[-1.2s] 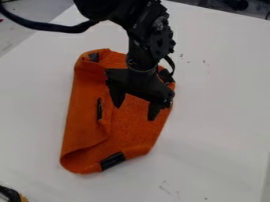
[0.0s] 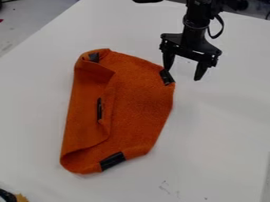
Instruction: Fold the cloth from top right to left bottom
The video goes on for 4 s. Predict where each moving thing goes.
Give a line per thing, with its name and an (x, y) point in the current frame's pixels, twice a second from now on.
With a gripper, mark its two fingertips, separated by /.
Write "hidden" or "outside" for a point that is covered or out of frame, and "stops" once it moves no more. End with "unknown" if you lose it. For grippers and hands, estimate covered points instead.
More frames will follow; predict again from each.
orange cloth: (116, 110) (116, 110) (118, 109) (122, 106) (119, 110) (114, 115) (110, 117) (108, 115) (107, 114)
black robot gripper: (167, 70)/(196, 80) (160, 73)/(188, 82) (161, 78)/(184, 83) (166, 78)/(178, 80) (148, 74)/(157, 75) (123, 70)/(131, 70) (102, 75)/(109, 75) (85, 93)/(93, 93) (76, 104)/(83, 103)

